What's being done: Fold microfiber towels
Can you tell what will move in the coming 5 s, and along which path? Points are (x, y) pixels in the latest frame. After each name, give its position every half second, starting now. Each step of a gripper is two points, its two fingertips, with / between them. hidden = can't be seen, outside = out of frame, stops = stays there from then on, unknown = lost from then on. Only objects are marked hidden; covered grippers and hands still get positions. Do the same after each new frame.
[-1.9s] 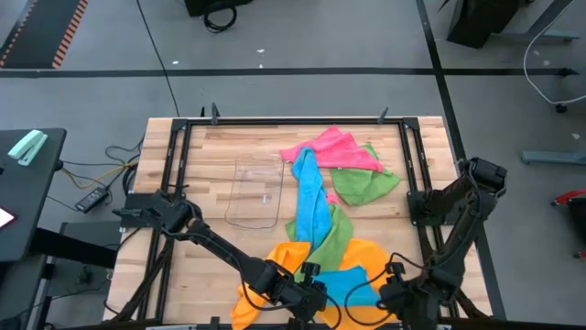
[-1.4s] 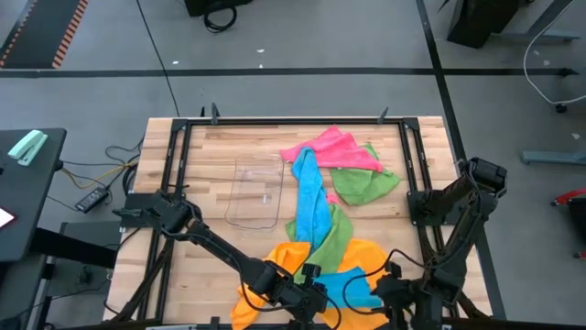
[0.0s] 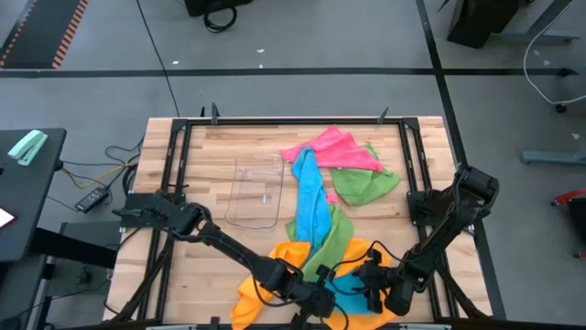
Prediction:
robot's left gripper: (331, 305)/(330, 307) (333, 311)/(332, 312) (334, 312)/(333, 312) (335, 308)/(335, 309) (339, 310)/(339, 311) (340, 306)/(340, 309) (326, 297)/(326, 315) (332, 293)/(333, 314) (330, 291)/(331, 306) (331, 294)/(331, 301) (329, 308)/(329, 310)
robot's right gripper: (351, 288)/(352, 274) (355, 290)/(354, 276) (359, 289)/(357, 274) (357, 313)/(354, 296) (348, 314)/(347, 296) (348, 304)/(348, 297) (347, 300)/(347, 298) (345, 298)/(345, 296) (345, 299)/(345, 296) (345, 299)/(345, 296) (355, 314)/(355, 300)

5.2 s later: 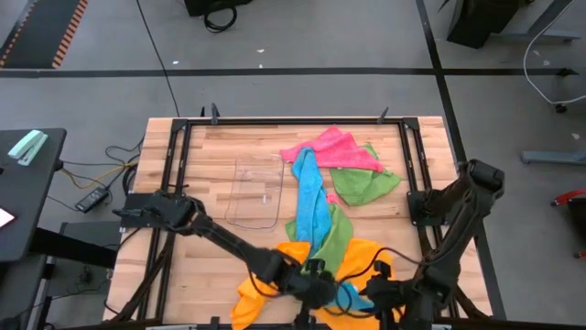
small blue microfiber towel: (348, 295) (335, 267) (325, 219) (313, 181) (315, 187) (317, 229) (320, 252) (322, 259) (324, 263) stops
robot's left gripper: (327, 302)/(327, 303) (324, 269)/(324, 270) (324, 219)/(324, 219) (316, 187)/(316, 188) (315, 194)/(314, 196) (314, 244)/(312, 246) (315, 267)/(313, 269) (323, 276)/(322, 277) (326, 275)/(325, 277) (329, 275)/(327, 278) (329, 271)/(327, 275)
robot's right gripper: (360, 309)/(359, 293) (371, 285)/(370, 270) (370, 254)/(370, 240) (365, 222)/(368, 208) (365, 211)/(368, 197) (365, 211)/(368, 198) (364, 214)/(368, 201) (360, 241)/(363, 229) (354, 253)/(356, 241) (341, 260)/(343, 248) (342, 264)/(344, 252)

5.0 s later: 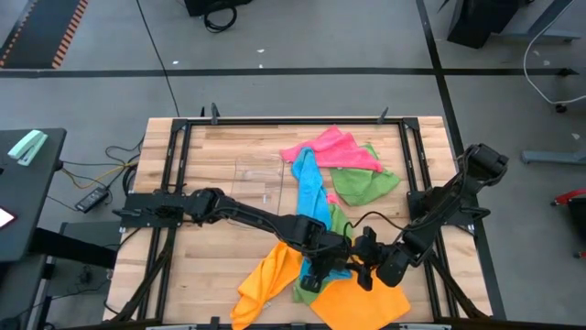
robot's left gripper: (329, 271)/(327, 275) (330, 261)/(329, 265) (331, 261)/(330, 263) (331, 260)/(330, 262) (332, 254)/(331, 256) (330, 259)/(329, 261) (333, 253)/(330, 259) (335, 245)/(332, 255) (335, 255)/(331, 264) (336, 254)/(333, 263) (337, 253)/(336, 262)
robot's right gripper: (342, 264)/(344, 252) (346, 260)/(348, 249) (348, 254)/(351, 243) (359, 244)/(362, 233) (359, 242)/(362, 232) (366, 244)/(369, 233) stops

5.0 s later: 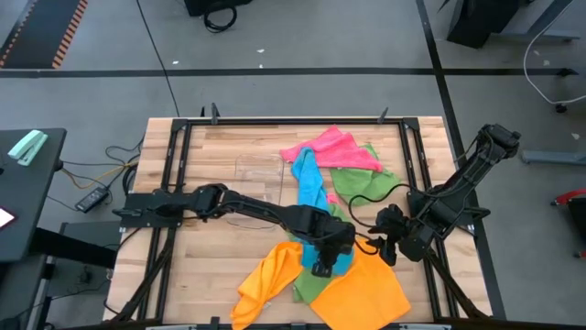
robot's left gripper: (337, 253)/(336, 262) (332, 264)/(329, 279) (332, 257)/(326, 278) (330, 252)/(324, 270) (329, 249)/(323, 266) (328, 249)/(325, 258) (327, 260)/(325, 265) (327, 263)/(326, 269) (327, 264)/(325, 272) (328, 260)/(326, 272) (332, 260)/(326, 273)

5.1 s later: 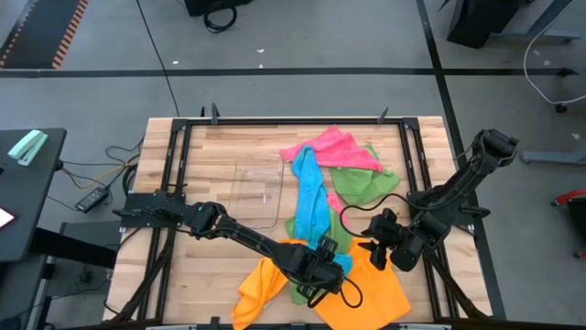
small blue microfiber towel: (330, 265) (329, 264) (329, 263) (322, 254) (304, 234) (286, 214) (271, 186) (260, 182) (261, 187) (259, 195) (257, 203)
robot's left gripper: (330, 260)/(324, 273) (329, 260)/(325, 267) (327, 264)/(326, 267) (324, 269)/(324, 271) (307, 251)/(306, 254) (283, 220)/(283, 222) (269, 183)/(269, 185) (262, 182)/(262, 184) (263, 180)/(263, 182) (262, 201)/(262, 204) (262, 207)/(263, 209)

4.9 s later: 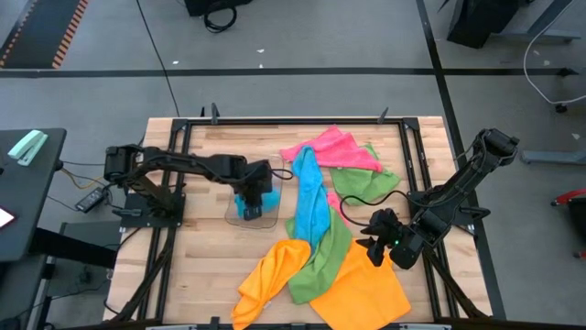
small blue microfiber towel: (257, 202) (256, 211) (256, 212) (260, 213) (261, 214) (260, 214) (260, 216) (260, 221) (260, 226) (261, 228) (263, 223)
clear plastic container: (255, 192) (255, 192) (255, 192) (257, 192) (258, 192) (258, 192) (258, 193) (259, 198) (259, 203) stops
robot's left gripper: (261, 205)/(261, 207) (260, 215)/(261, 217) (261, 218)/(262, 220) (265, 216)/(268, 225) (265, 211)/(268, 224) (264, 215)/(267, 223) (259, 210)/(264, 223) (259, 212)/(266, 228) (260, 216)/(265, 232) (263, 225)/(265, 232) (265, 208)/(265, 210)

